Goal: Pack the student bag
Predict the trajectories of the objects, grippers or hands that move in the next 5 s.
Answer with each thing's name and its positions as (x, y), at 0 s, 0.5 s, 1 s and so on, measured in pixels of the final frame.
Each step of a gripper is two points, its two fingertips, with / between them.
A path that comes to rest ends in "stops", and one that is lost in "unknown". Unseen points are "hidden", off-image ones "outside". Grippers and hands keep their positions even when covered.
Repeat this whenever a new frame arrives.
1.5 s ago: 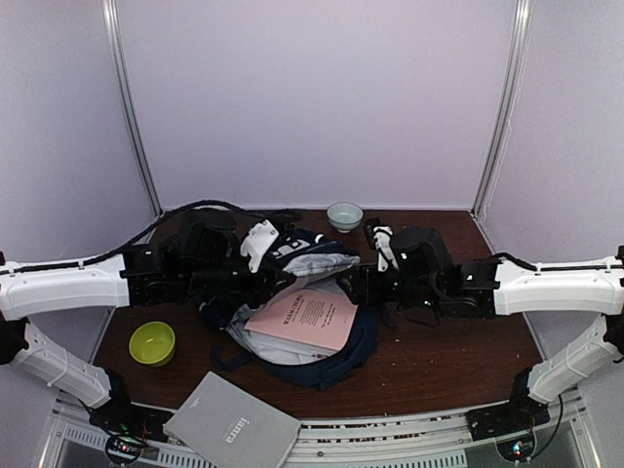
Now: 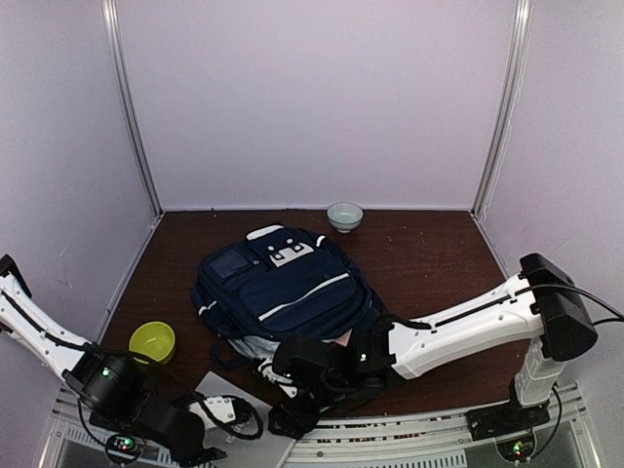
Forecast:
grey ianra book: (232, 427) (232, 427) (233, 426) (245, 410) (303, 354) (346, 320) (354, 304) (351, 298) (348, 292) (338, 246) (350, 238)
left gripper: (223, 449)/(224, 456) (219, 432)/(220, 453) (219, 423)/(221, 450) (229, 410)/(230, 452) (240, 399)/(238, 433) (278, 328)/(261, 352) (308, 285)/(298, 297) (323, 277)/(311, 289) (325, 271)/(318, 278) (303, 234)/(300, 240) (308, 227)/(305, 233)
right gripper: (270, 425)/(285, 436) (259, 424)/(275, 433) (258, 418)/(269, 424) (276, 397)/(282, 402) (336, 342)/(341, 347) (379, 307)/(384, 312) (391, 291)/(396, 297) (394, 286)/(399, 292) (391, 282)/(396, 288) (394, 284)/(410, 264) (406, 267)/(422, 256)

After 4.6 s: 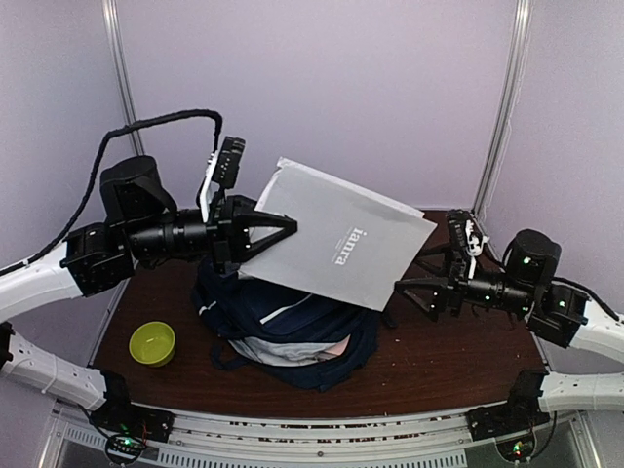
grey ianra book: (335, 235) (353, 238) (369, 251) (424, 283) (442, 299) (437, 304) (386, 303) (331, 285) (323, 287) (318, 290) (305, 286)
left gripper: (297, 225)/(294, 231) (310, 228)/(307, 233) (308, 251)/(296, 245) (330, 323)/(318, 327) (333, 343)/(326, 348) (317, 330)/(312, 335) (294, 260)/(290, 265) (306, 235)/(303, 240) (303, 232)/(300, 237) (307, 228)/(304, 233) (325, 221)/(322, 226)
right gripper: (395, 285)/(413, 258) (409, 263)/(425, 255) (419, 259)/(426, 261) (454, 282)/(458, 286) (466, 295)/(470, 299) (461, 299)/(465, 303) (416, 297)/(420, 301) (345, 277)/(349, 281) (337, 282)/(341, 287) (332, 286)/(336, 292) (315, 277)/(322, 287)

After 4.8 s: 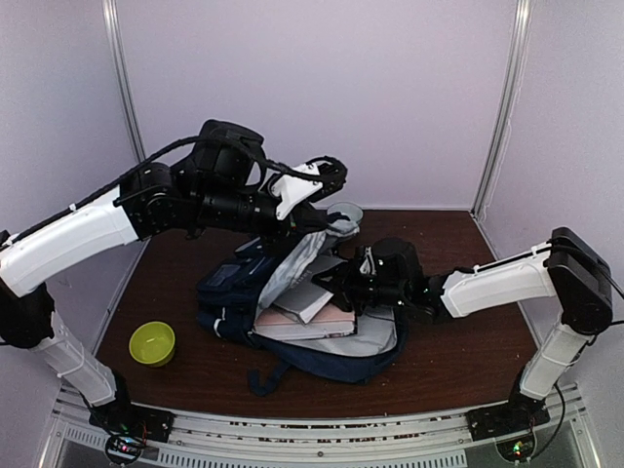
navy backpack: (300, 304) (300, 306) (300, 306) (300, 307) (300, 309) (298, 310) (296, 310) (296, 304) (297, 297) (297, 290) (305, 287)
pink book: (306, 313) (325, 324) (325, 324) (325, 327) (325, 330) (325, 331) (326, 332) (327, 320) (329, 307) (330, 293) (338, 291)
grey ianra book: (302, 285) (312, 289) (314, 290) (309, 290) (309, 292) hidden hidden hidden hidden hidden hidden
left gripper: (328, 221)/(325, 226) (321, 219)/(318, 224) (321, 219)/(318, 224) (324, 223)/(321, 228) (322, 223)/(319, 228) (286, 246)/(280, 255) (249, 270)/(240, 282) (244, 279)/(236, 293) (241, 288)/(233, 303) (237, 297)/(231, 312) (265, 338)/(261, 355)
right gripper: (312, 278)/(316, 284) (320, 275)/(336, 294) (356, 298)/(363, 305) (297, 317)/(304, 325) (317, 302)/(326, 312) (346, 315)/(353, 323) (375, 329)/(381, 334) (375, 323)/(380, 329) (373, 316)/(378, 323) (371, 310)/(376, 317) (409, 281)/(418, 290)

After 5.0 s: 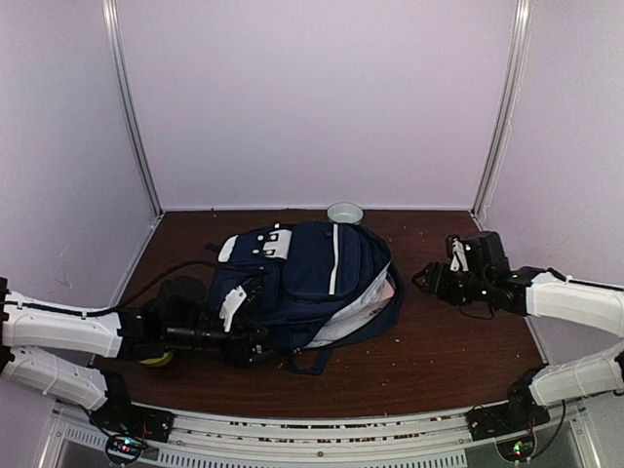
navy backpack: (306, 287) (305, 287) (306, 287) (306, 287) (308, 287) (310, 285) (311, 283) (310, 283) (311, 292) (309, 303) (307, 307)
left gripper: (267, 341)/(263, 359) (256, 361)/(243, 378) (253, 357)/(242, 373) (250, 353)/(240, 368) (255, 347)/(247, 359) (265, 340)/(260, 348) (272, 336)/(268, 342) (270, 336)/(266, 342) (259, 339)/(255, 345) (272, 347)/(264, 357) (345, 348)/(335, 363)
right gripper: (412, 279)/(421, 288) (372, 345)/(387, 359) (337, 354)/(352, 366) (302, 362)/(317, 373) (297, 360)/(309, 368) (314, 349)/(321, 355) (319, 341)/(324, 346) (335, 332)/(340, 337) (382, 322)/(385, 328) (401, 329)/(405, 337) (396, 336)/(402, 345)

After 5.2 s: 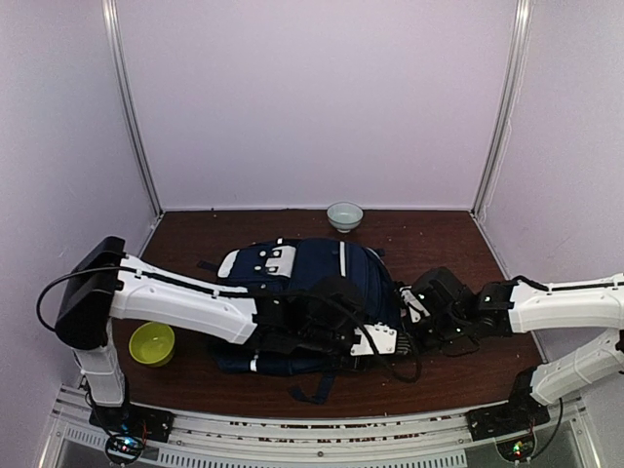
navy backpack: (307, 307) (307, 306) (306, 306) (302, 309) (296, 311) (290, 313) (285, 318) (284, 320) (309, 321) stops
left gripper: (395, 344)/(387, 360) (396, 340)/(391, 348) (383, 342)/(379, 348) (352, 352)/(348, 358) (317, 360)/(312, 368) (281, 363)/(274, 374) (238, 346)/(232, 358) (228, 319)/(224, 327) (258, 305)/(251, 322) (292, 371)/(286, 384) (304, 387)/(297, 394)
right gripper: (398, 334)/(403, 341) (400, 329)/(404, 335) (401, 325)/(405, 331) (401, 319)/(405, 325) (397, 315)/(401, 320) (387, 317)/(391, 322) (360, 347)/(365, 353) (311, 395)/(317, 401) (314, 395)/(320, 401) (319, 390)/(325, 396) (332, 379)/(338, 385)

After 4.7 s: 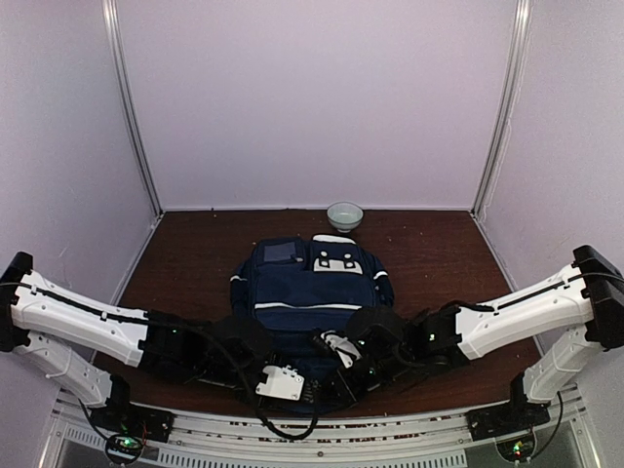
navy backpack: (309, 320) (309, 319) (310, 319) (310, 318) (283, 318) (278, 318) (279, 317) (285, 315) (294, 316) (297, 320) (297, 322)
left gripper: (307, 388)/(300, 396) (300, 386)/(295, 393) (294, 384)/(289, 390) (287, 381)/(283, 387) (314, 367)/(310, 373) (311, 367)/(307, 373) (304, 365)/(300, 371) (313, 353)/(308, 359) (334, 362)/(326, 370) (361, 334)/(339, 345) (270, 269)/(255, 287)
right gripper: (321, 389)/(327, 395) (343, 370)/(349, 376) (365, 352)/(370, 357) (388, 333)/(392, 338) (333, 347)/(339, 352) (331, 350)/(337, 355) (343, 343)/(348, 349) (364, 314)/(370, 320) (395, 296)/(406, 304) (437, 278)/(450, 296) (457, 275)/(466, 296)

